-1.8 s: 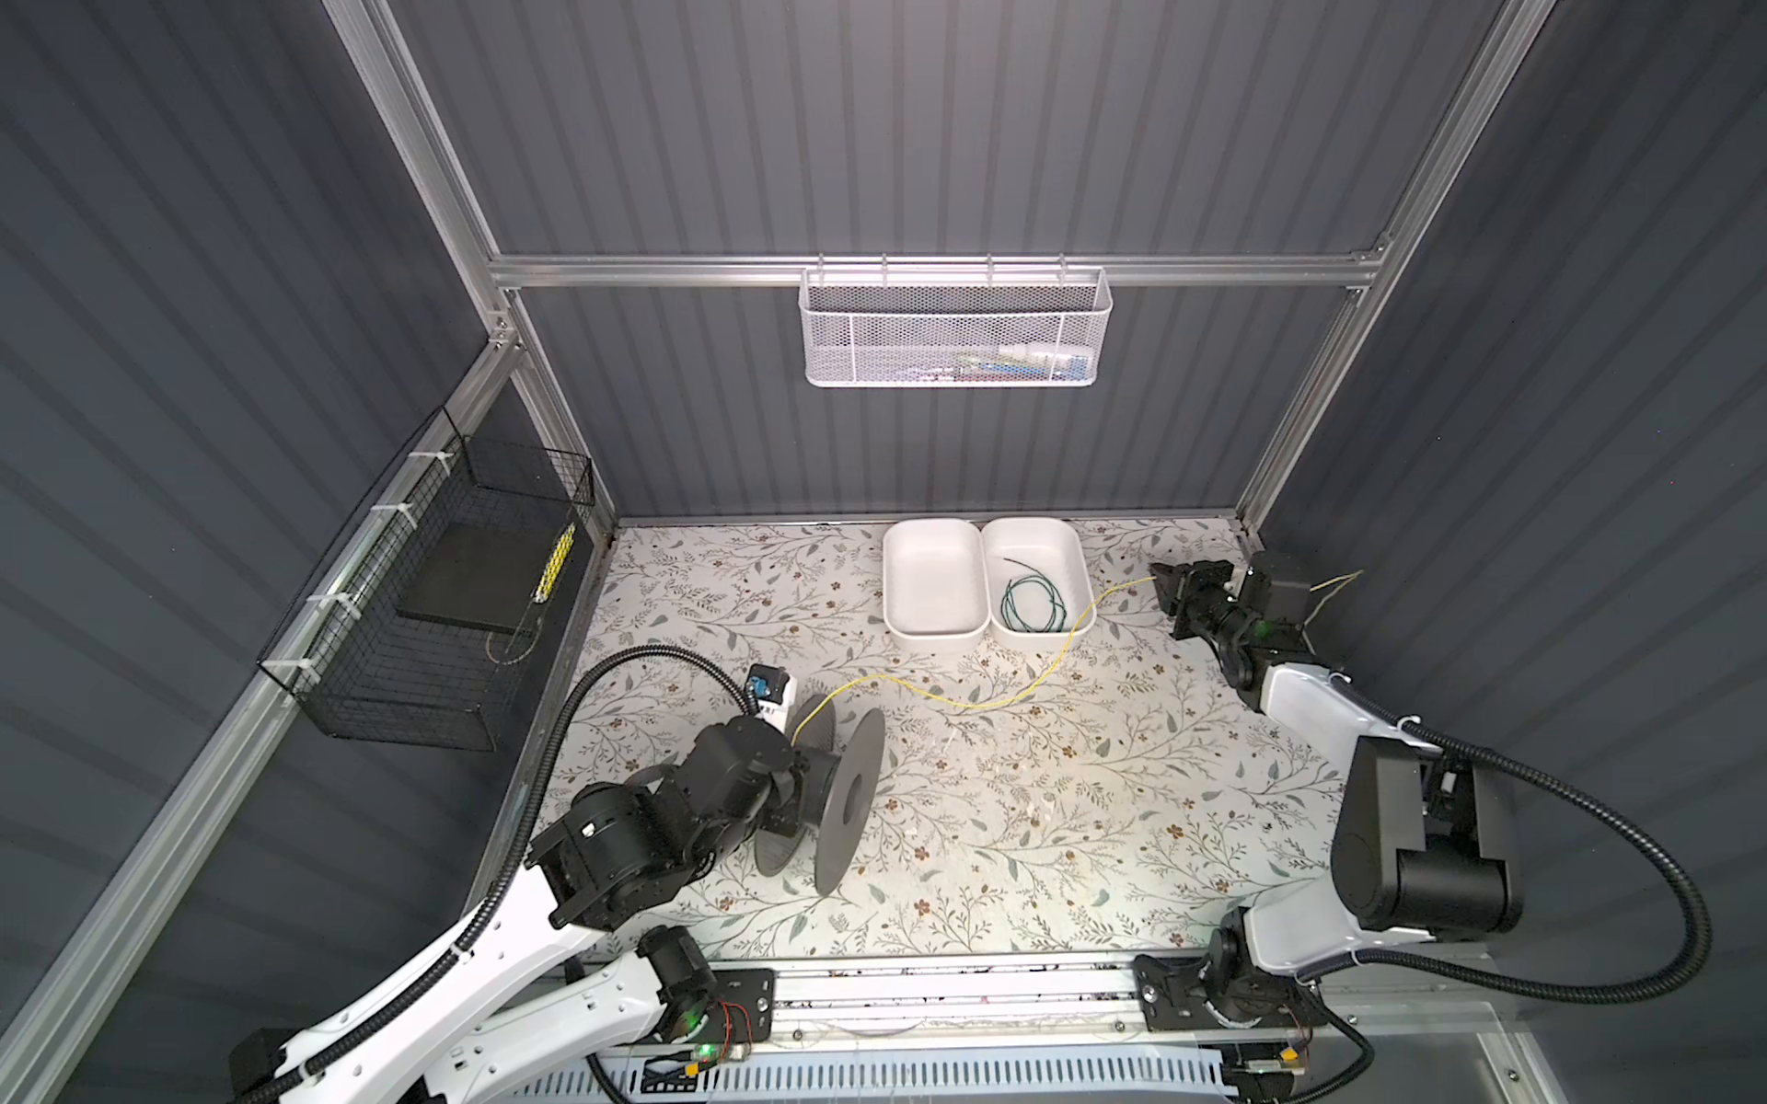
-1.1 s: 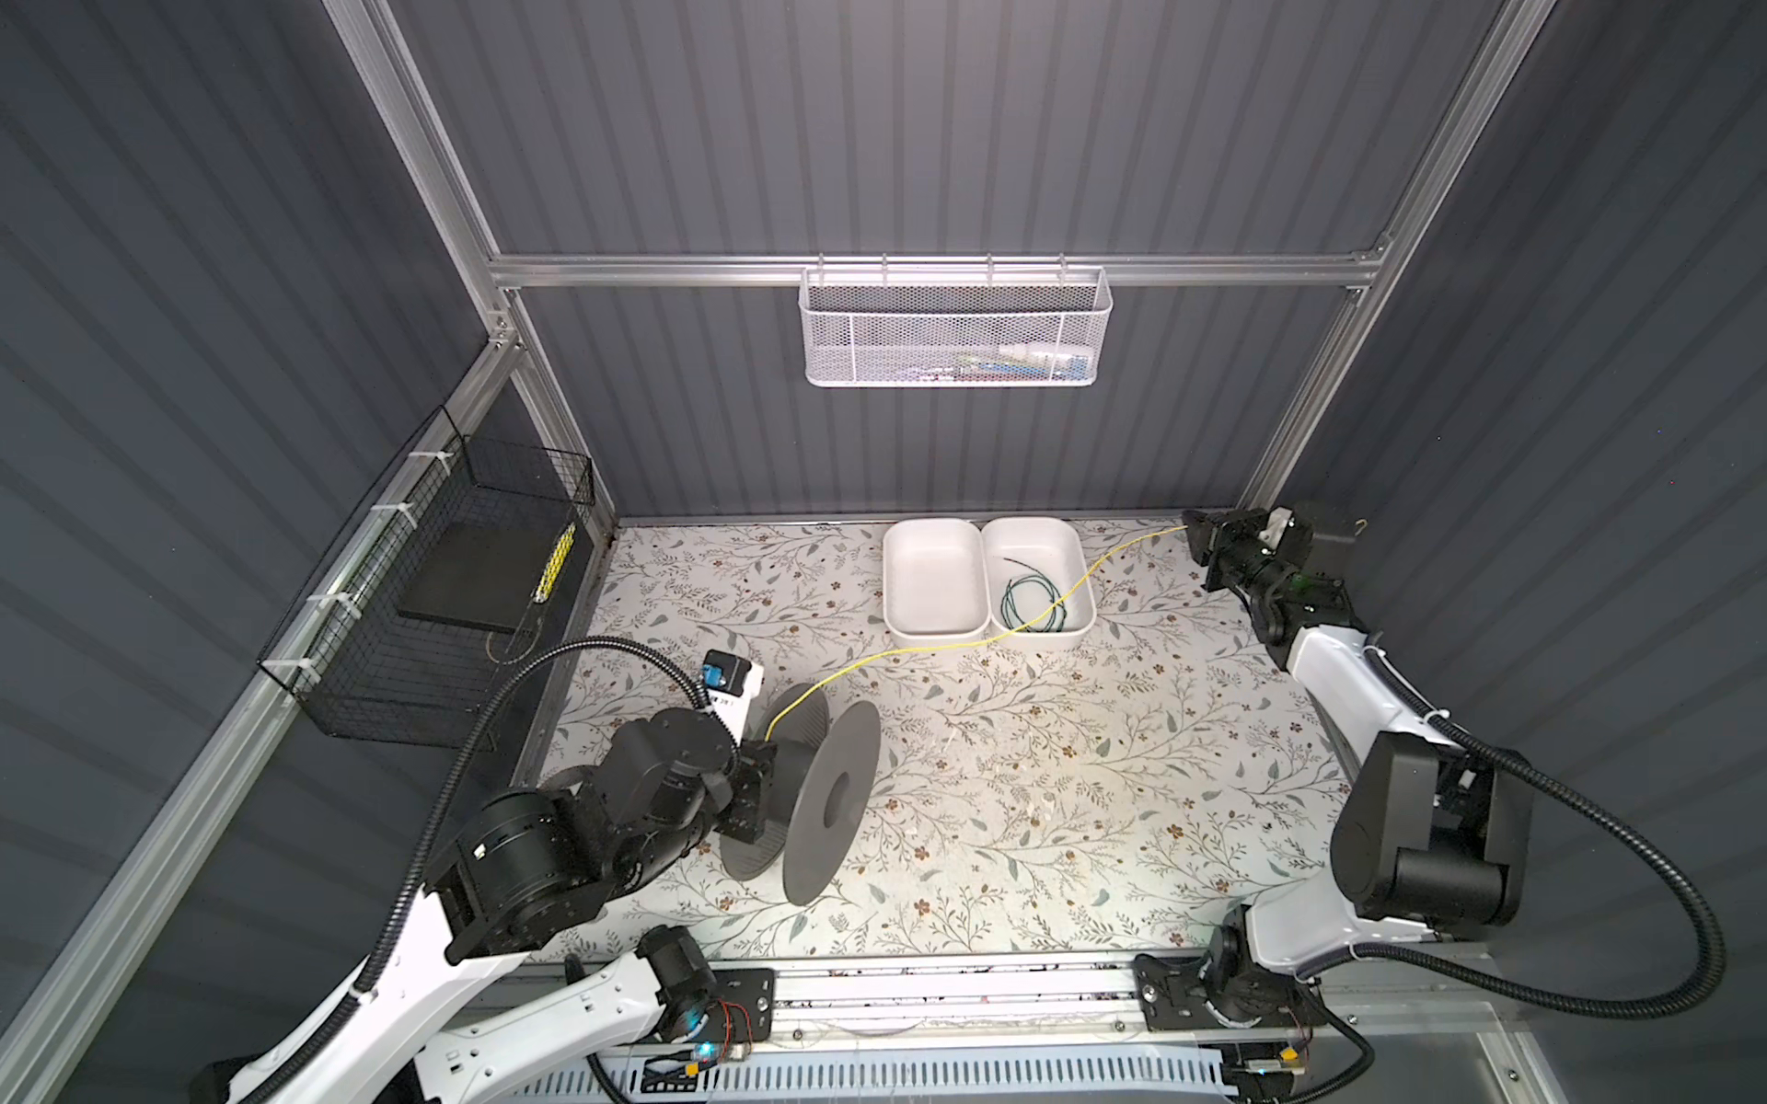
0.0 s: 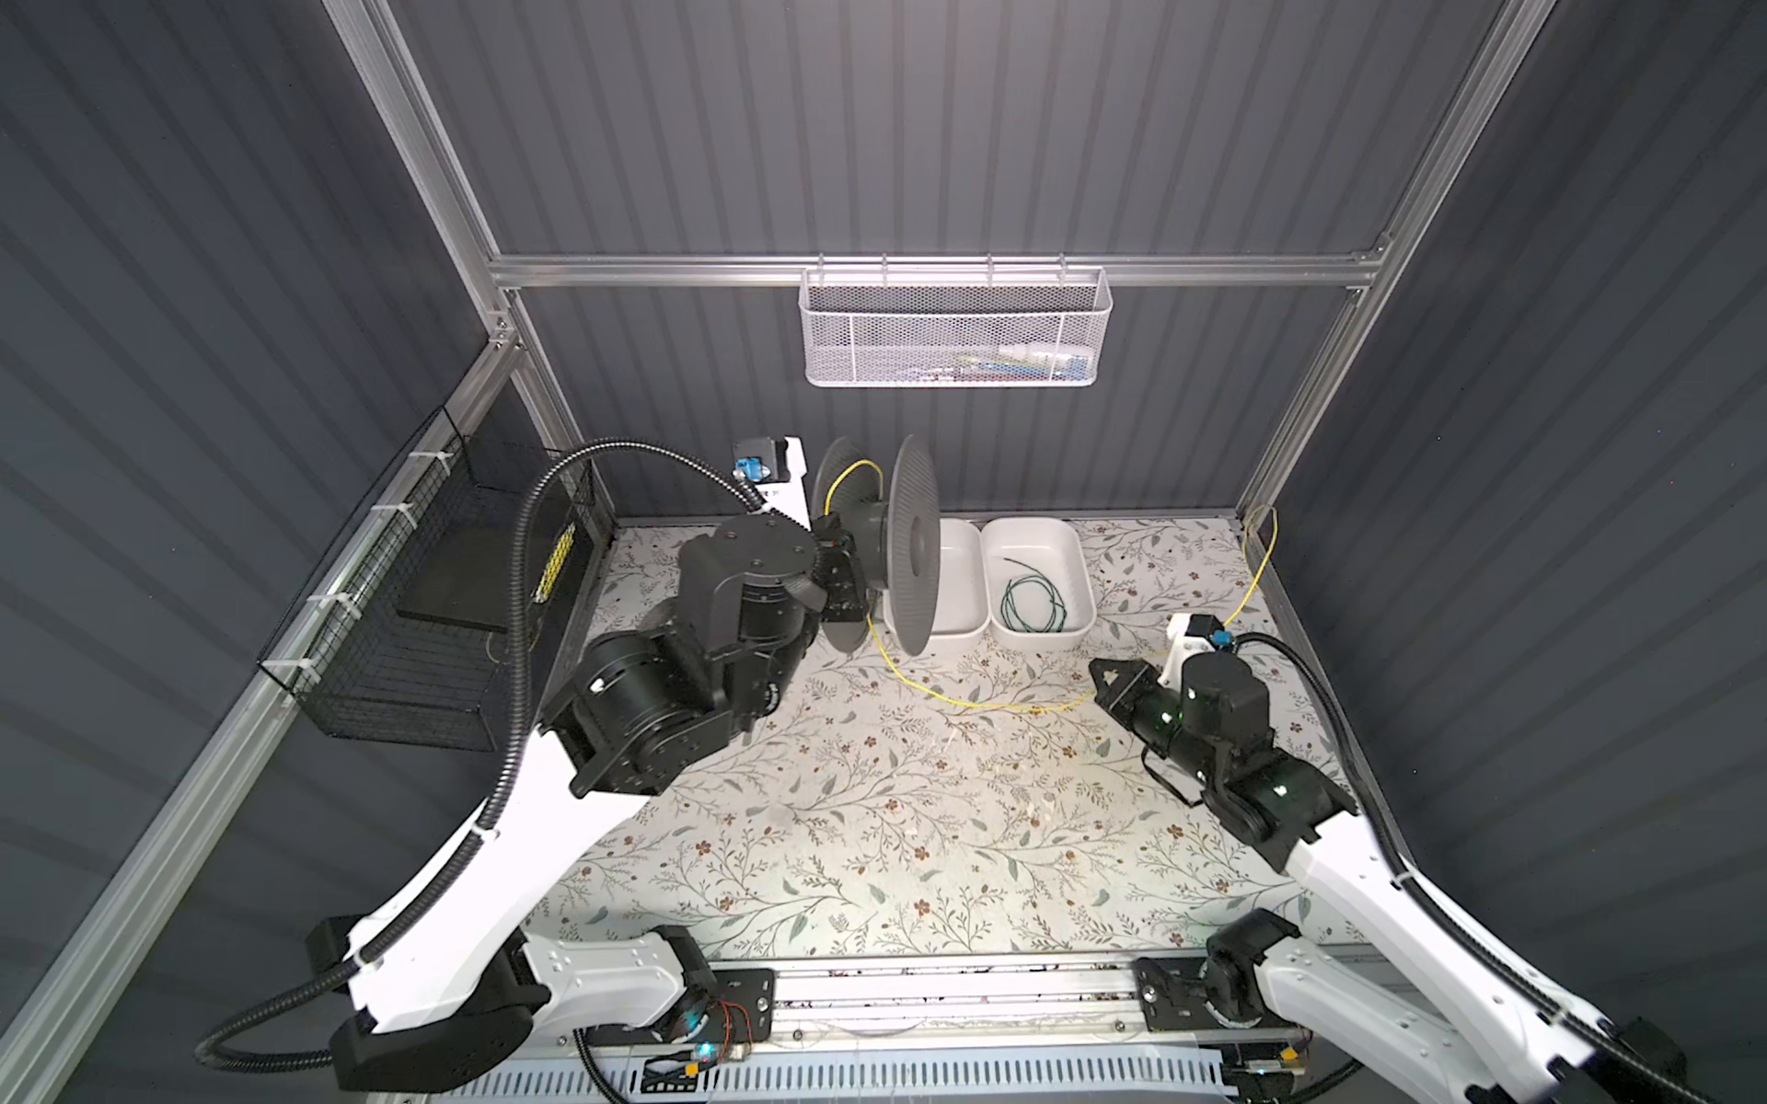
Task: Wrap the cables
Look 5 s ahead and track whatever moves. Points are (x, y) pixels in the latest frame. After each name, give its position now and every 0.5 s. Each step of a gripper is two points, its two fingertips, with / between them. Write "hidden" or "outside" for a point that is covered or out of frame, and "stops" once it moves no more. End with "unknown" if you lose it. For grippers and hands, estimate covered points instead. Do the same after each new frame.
grey cable spool: (878, 544) (891, 552) (889, 573) (899, 643) (906, 716) (908, 727) (908, 745) (891, 777) (891, 762) (909, 708) (957, 614)
yellow cable: (1044, 709) (1121, 662) (1147, 604) (1147, 524) (1136, 482) (1107, 537) (1096, 580) (1102, 602) (1100, 609) (1091, 634) (1088, 655)
robot's left gripper: (834, 521)/(840, 521) (878, 540)/(884, 540) (858, 553)/(863, 553) (883, 589)/(887, 590) (901, 679)/(905, 681) (875, 688)/(880, 691) (885, 707)/(890, 710) (866, 745)/(871, 748) (857, 735)/(862, 738) (871, 674)/(876, 676) (899, 569)/(905, 571)
robot's right gripper: (1095, 659)/(1095, 659) (1122, 633)/(1122, 633) (1111, 594)/(1111, 594) (1093, 535)/(1093, 535) (1110, 453)/(1111, 453) (1128, 520)/(1128, 520) (1131, 505)/(1131, 506) (1173, 485)/(1173, 485) (1185, 490)/(1185, 490) (1165, 567)/(1165, 567) (1105, 627)/(1105, 627)

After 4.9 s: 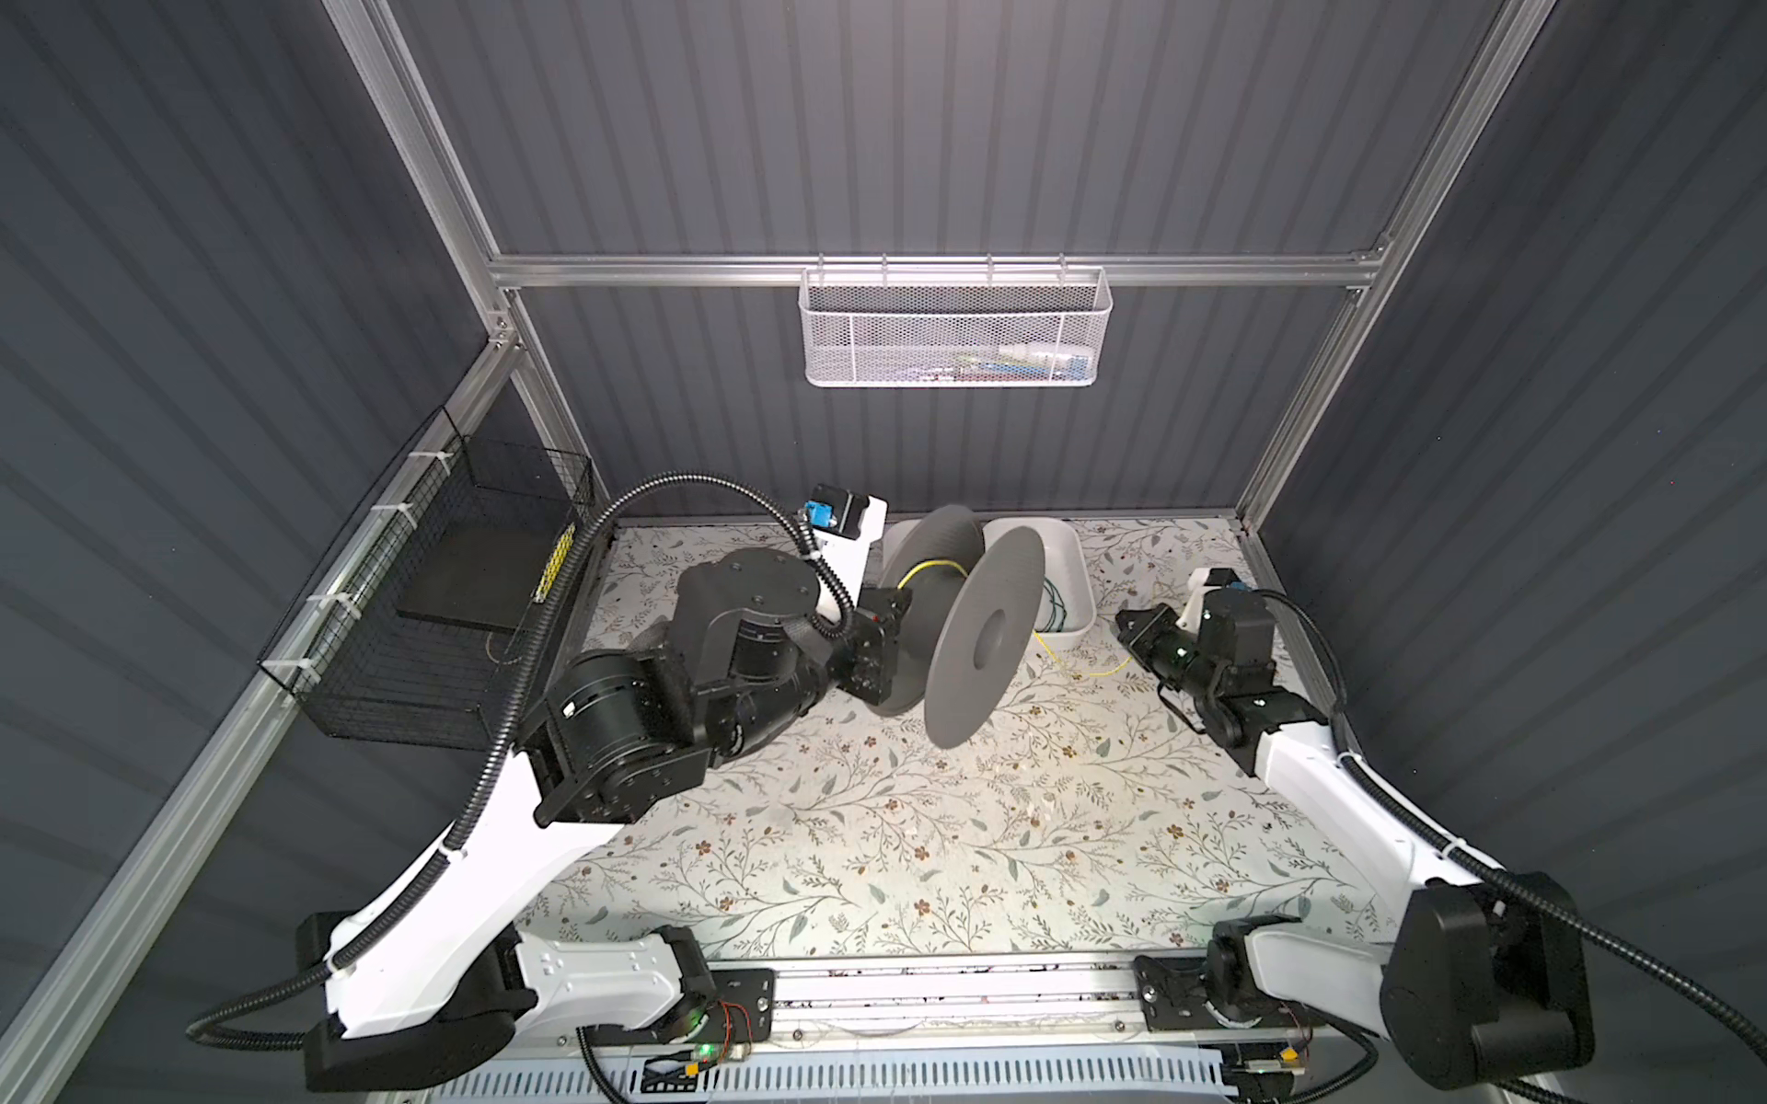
grey cable spool: (955, 624) (964, 575) (958, 567) (925, 623) (913, 660) (923, 678) (938, 689) (912, 739) (884, 777) stops
yellow cable: (1082, 662) (1113, 628) (1141, 556) (1129, 495) (1097, 490) (1072, 489) (1053, 522) (1042, 563) (1040, 581) (1043, 593) (1027, 620)
robot's left gripper: (903, 593)/(909, 595) (903, 499)/(909, 499) (942, 534)/(947, 534) (900, 592)/(905, 593) (892, 623)/(897, 624) (906, 632)/(911, 633) (921, 655)/(926, 657) (883, 733)/(888, 735) (867, 752)/(872, 755) stops
robot's right gripper: (1121, 610)/(1121, 610) (1070, 659)/(1070, 659) (1079, 600)/(1079, 600) (1047, 557)/(1047, 557) (1044, 558)/(1044, 558) (1030, 509)/(1030, 509) (1025, 505)/(1025, 505) (1070, 486)/(1071, 487) (1112, 470)/(1113, 471) (1114, 475)/(1114, 475) (1106, 491)/(1106, 491)

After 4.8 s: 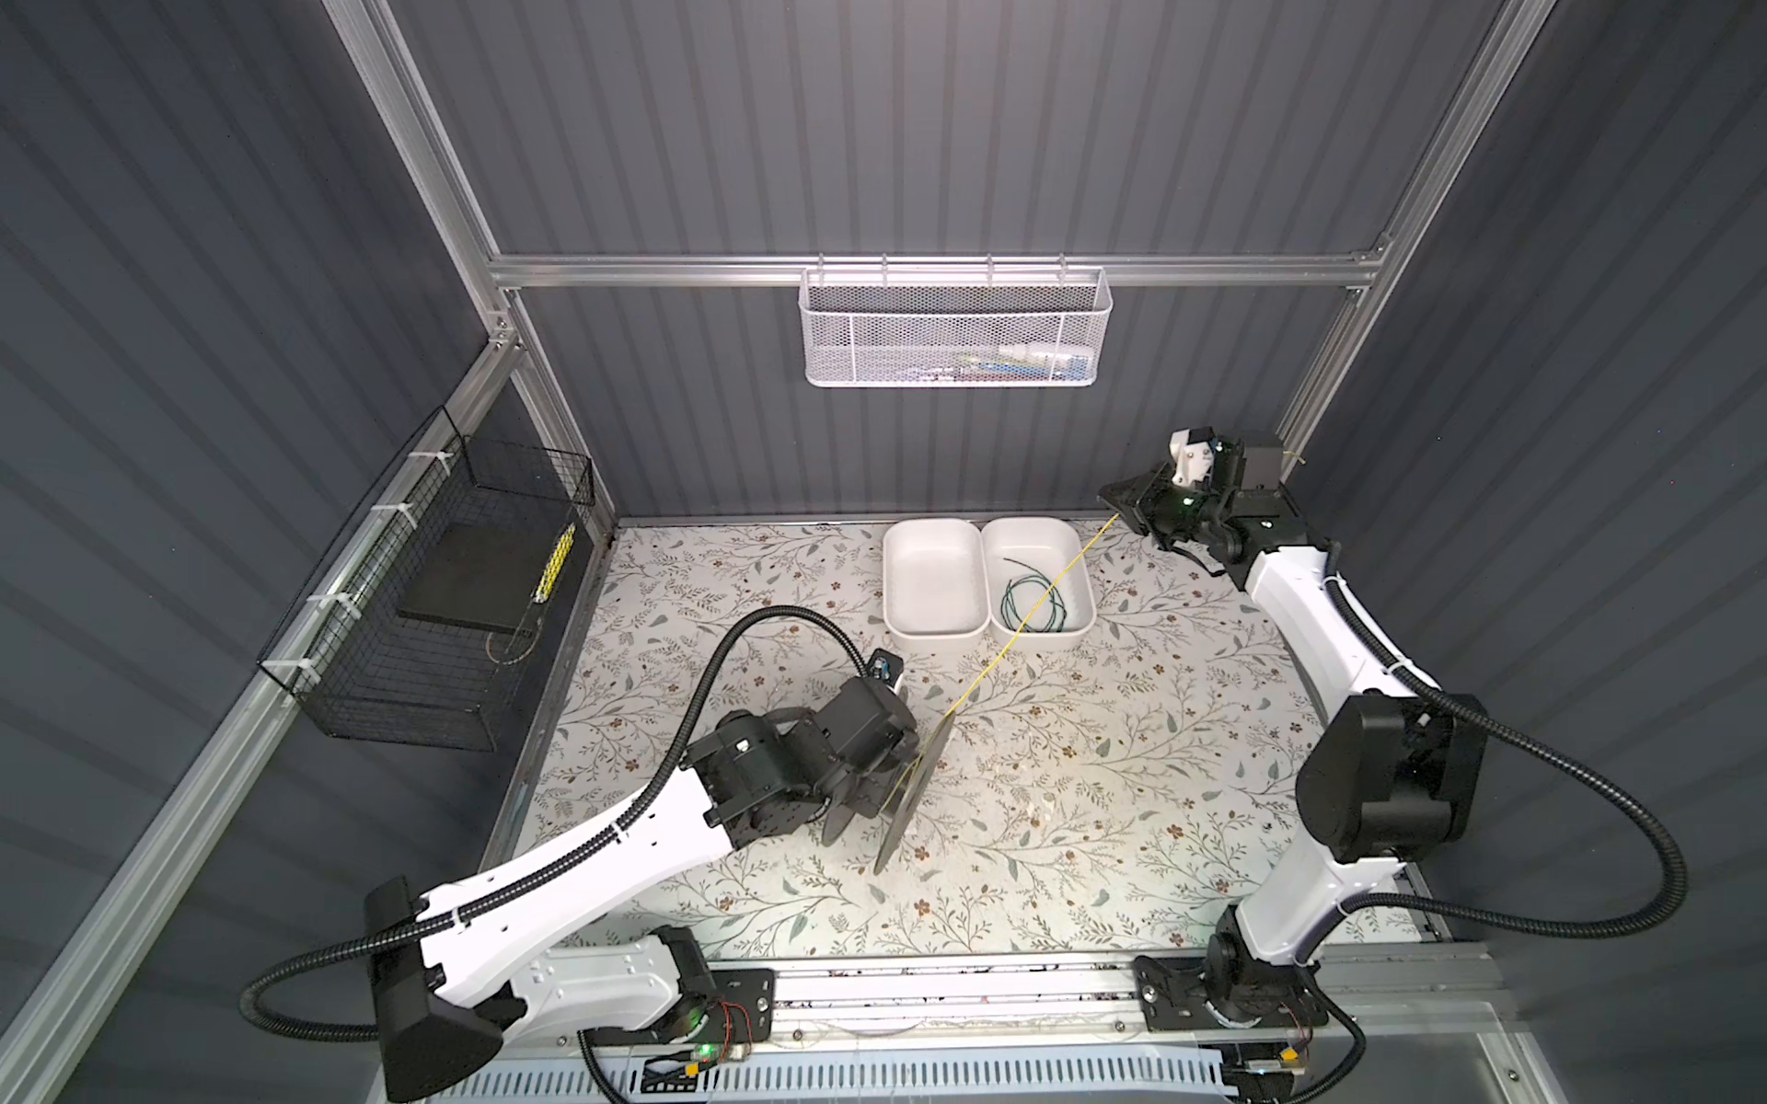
grey cable spool: (886, 781) (900, 762) (931, 726) (960, 627) (946, 546) (954, 582) (943, 621) (941, 698) (927, 751) (911, 782) (908, 789)
yellow cable: (1033, 610) (1016, 640) (1016, 662) (1022, 651) (1022, 680) (1006, 686) (1015, 636) (1016, 620) (988, 673) (966, 712) (968, 718)
robot's left gripper: (866, 752)/(870, 754) (869, 733)/(873, 736) (899, 692)/(904, 695) (914, 590)/(920, 591) (897, 522)/(903, 522) (930, 542)/(935, 542) (921, 581)/(925, 582) (937, 648)/(942, 650) (921, 709)/(926, 711) (909, 732)/(913, 734) (907, 736)/(912, 738)
robot's right gripper: (1108, 487)/(1108, 487) (1106, 528)/(1106, 528) (1119, 569)/(1119, 569) (1098, 610)/(1098, 610) (1075, 668)/(1075, 668) (1045, 692)/(1045, 692) (1018, 625)/(1018, 625) (1011, 544)/(1011, 544) (996, 587)/(996, 587) (991, 604)/(993, 607) (1009, 586)/(1011, 590)

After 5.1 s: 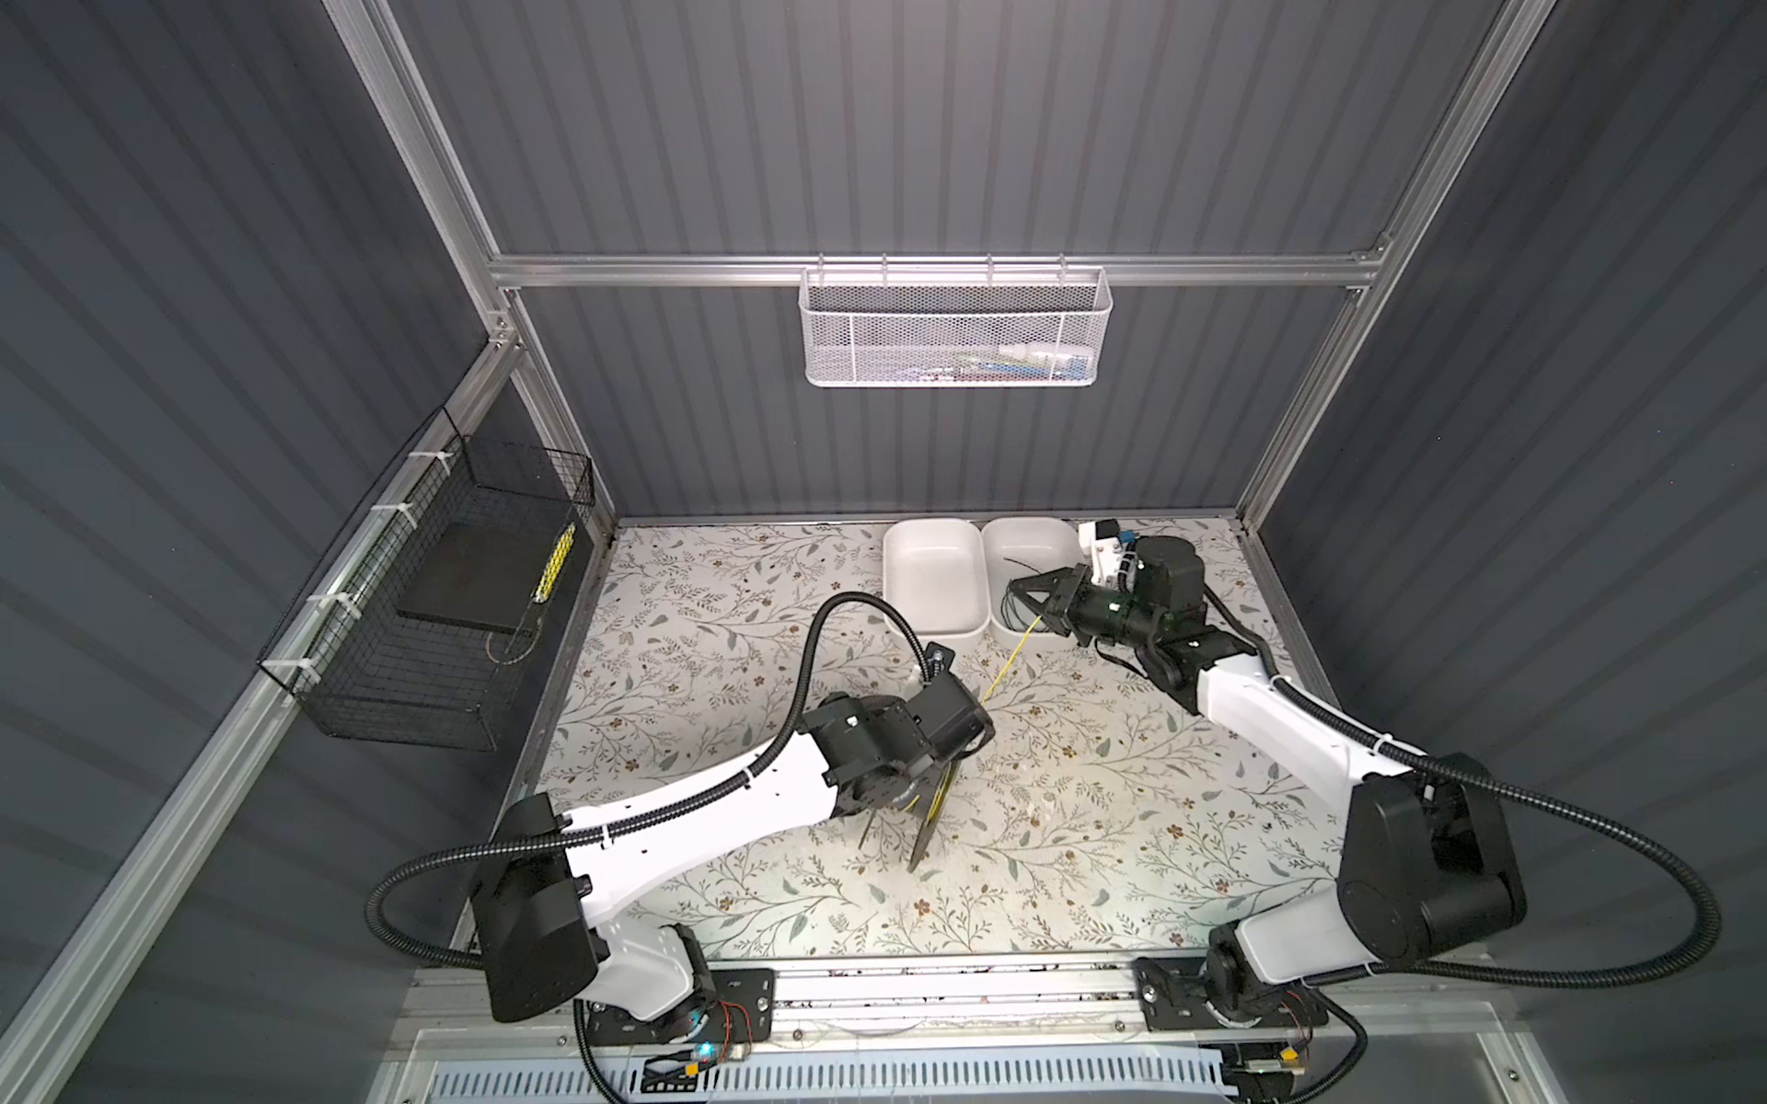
grey cable spool: (908, 789) (908, 792) (914, 792) (936, 774) (941, 762) (972, 707) (1011, 649) (1008, 639) (997, 651) (969, 658) (937, 663)
yellow cable: (969, 718) (975, 715) (980, 712) (986, 708) (980, 718) (986, 698) (1013, 654) (1009, 654) (990, 718) (976, 724) (963, 712)
robot's left gripper: (907, 737)/(911, 739) (907, 740)/(911, 742) (911, 741)/(915, 743) (926, 732)/(930, 734) (918, 724)/(922, 726) (942, 661)/(947, 663) (978, 597)/(983, 599) (981, 586)/(986, 587) (972, 605)/(977, 606) (947, 611)/(952, 613) (926, 619)/(930, 622)
robot's right gripper: (1015, 582)/(1017, 586) (1043, 576)/(1045, 579) (1058, 560)/(1058, 560) (1066, 533)/(1066, 533) (1061, 599)/(1061, 599) (1068, 651)/(1068, 651) (1026, 693)/(1026, 693) (1036, 694)/(1040, 704) (1077, 681)/(1086, 704) (1122, 671)/(1127, 675) (1102, 729)/(1114, 724)

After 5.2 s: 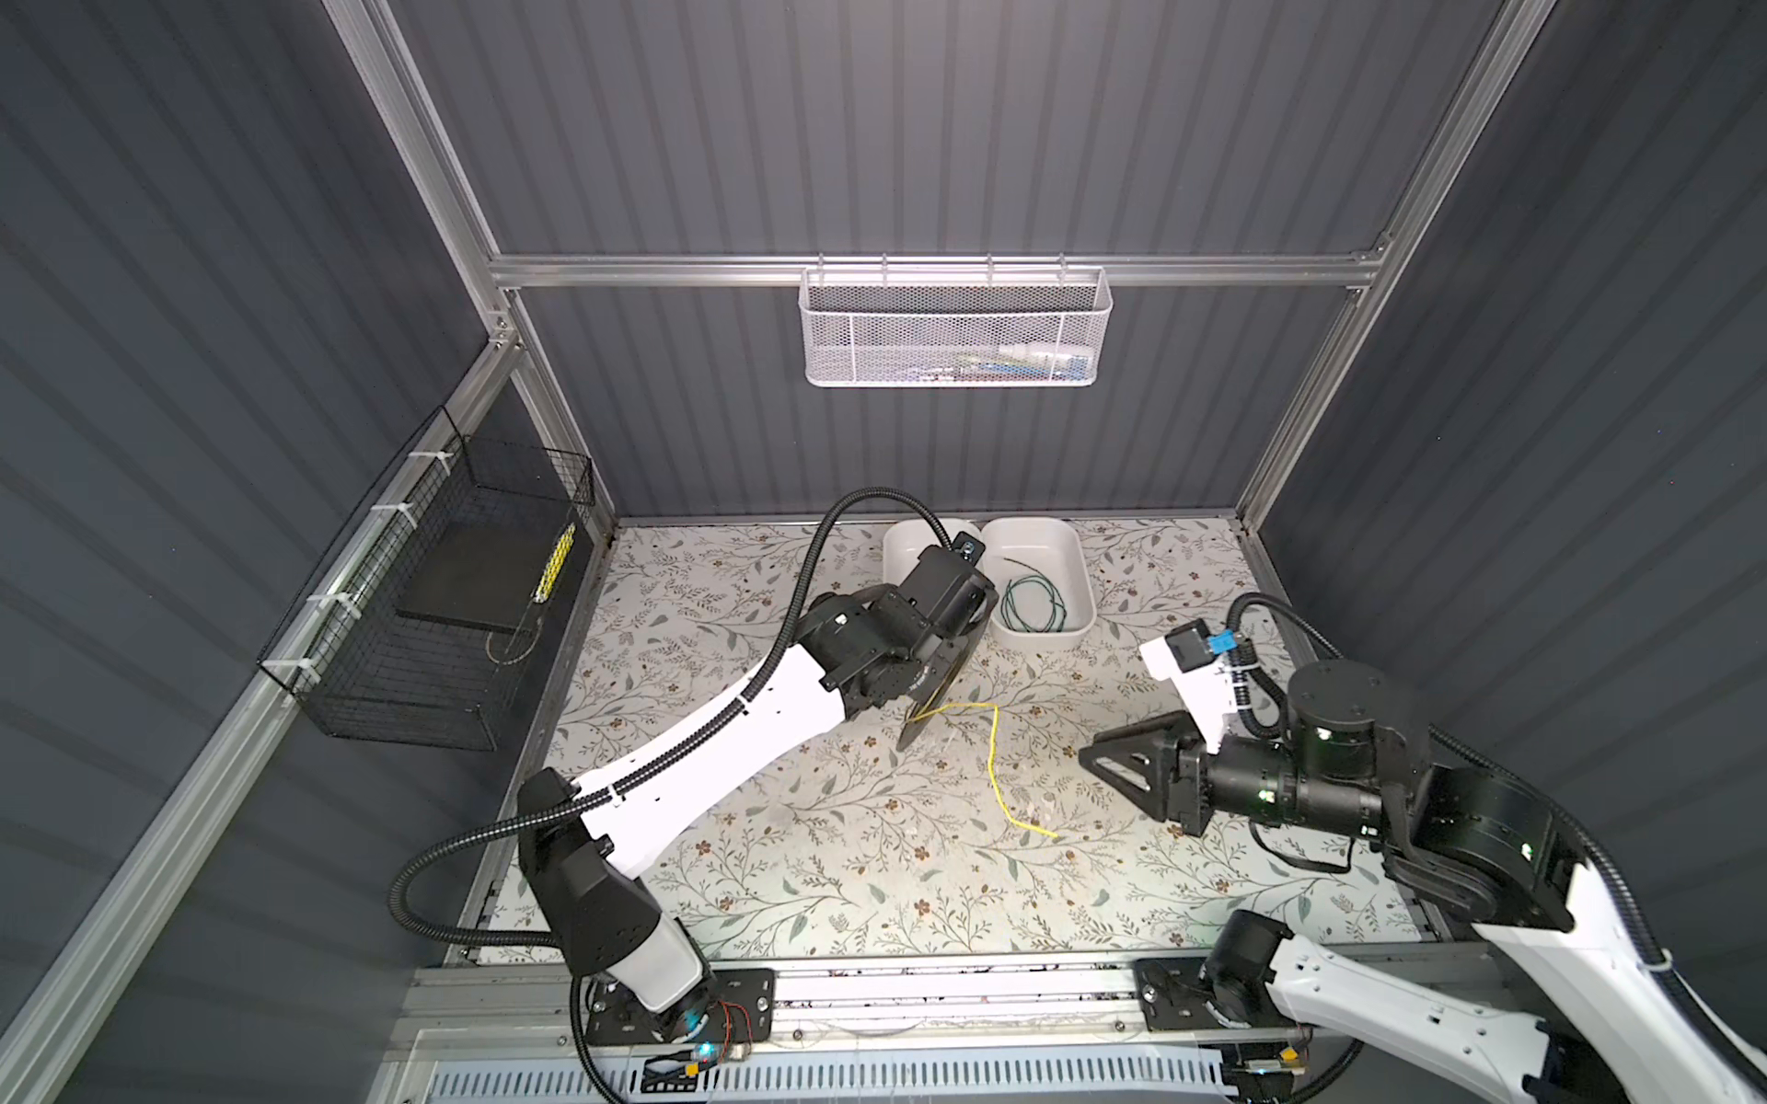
grey cable spool: (925, 665) (922, 668) (919, 671) (919, 671) (883, 703) (869, 725) (901, 638) (908, 609) (913, 620) (919, 673) (903, 701)
yellow cable: (958, 707) (955, 708) (953, 709) (955, 701) (928, 694) (907, 701) (914, 649) (921, 643) (928, 654) (931, 682) (908, 704)
robot's left gripper: (919, 619)/(923, 621) (918, 623)/(922, 626) (918, 623)/(922, 626) (919, 626)/(922, 628) (887, 653)/(891, 656) (872, 677)/(876, 681) (872, 583)/(877, 585) (878, 527)/(883, 527) (899, 574)/(904, 576) (915, 622)/(919, 624) (901, 654)/(904, 657)
robot's right gripper: (1075, 755)/(1087, 742) (998, 821)/(1011, 794) (1003, 838)/(1010, 820) (1008, 817)/(1008, 816) (1068, 676)/(1068, 676) (1074, 606)/(1074, 605) (1053, 701)/(1054, 701) (973, 761)/(973, 761) (1003, 700)/(1003, 700) (1002, 654)/(1002, 654) (1008, 590)/(1008, 590)

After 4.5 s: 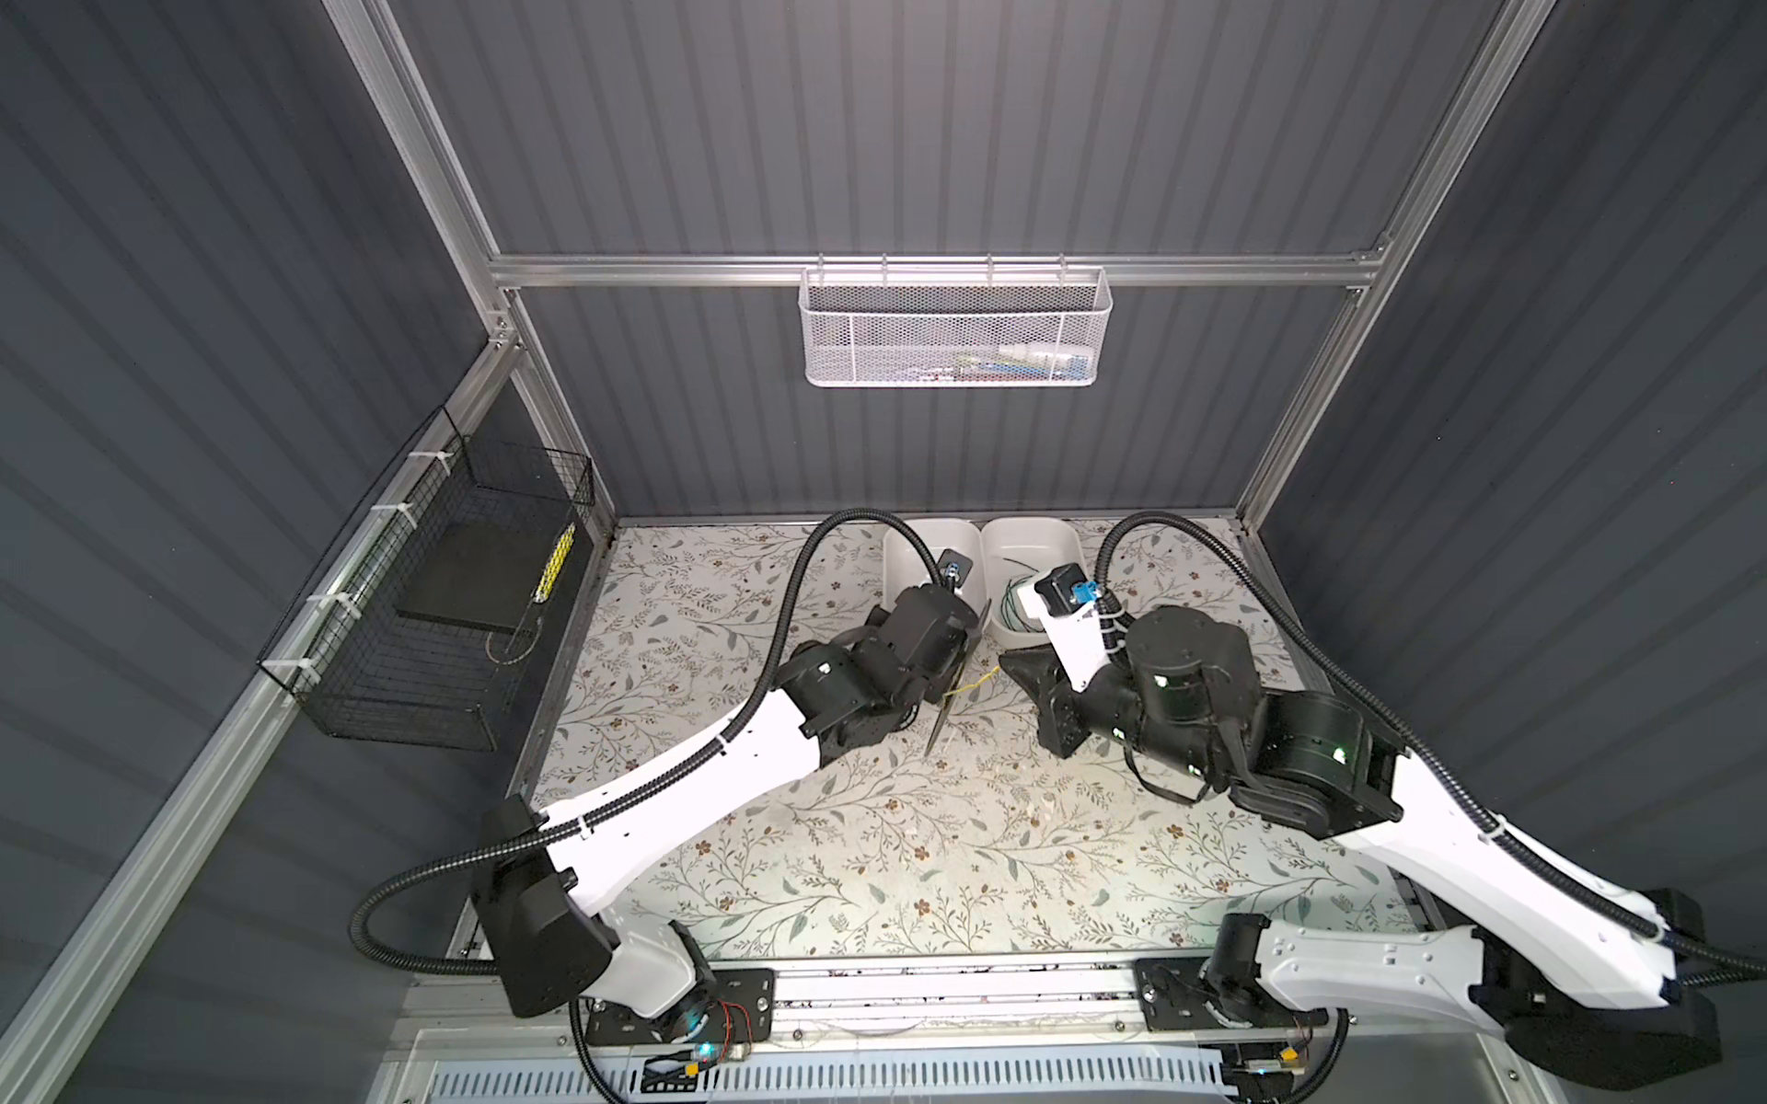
grey cable spool: (919, 673) (903, 701) (886, 720) (911, 730) (941, 753) stops
yellow cable: (931, 682) (908, 704) (892, 729) hidden hidden hidden hidden hidden hidden hidden hidden
robot's left gripper: (915, 622)/(919, 624) (901, 654)/(904, 657) (890, 675)/(893, 679) (913, 671)/(916, 675) (955, 720)/(958, 724) (980, 747)/(982, 751) (988, 753)/(990, 756) (987, 766)/(999, 806) (983, 733)/(1008, 806) (931, 675)/(992, 746) (726, 690)/(798, 709)
robot's right gripper: (1002, 654)/(1002, 654) (1008, 590)/(1008, 590) (1021, 573)/(1021, 573) (1063, 626)/(1063, 626) (1072, 649)/(1072, 649) (1091, 695)/(1091, 695) (1115, 737)/(1148, 741) (1127, 742)/(1173, 752) (1123, 727)/(1182, 739) (1122, 682)/(1184, 687) (1133, 695)/(1208, 691)

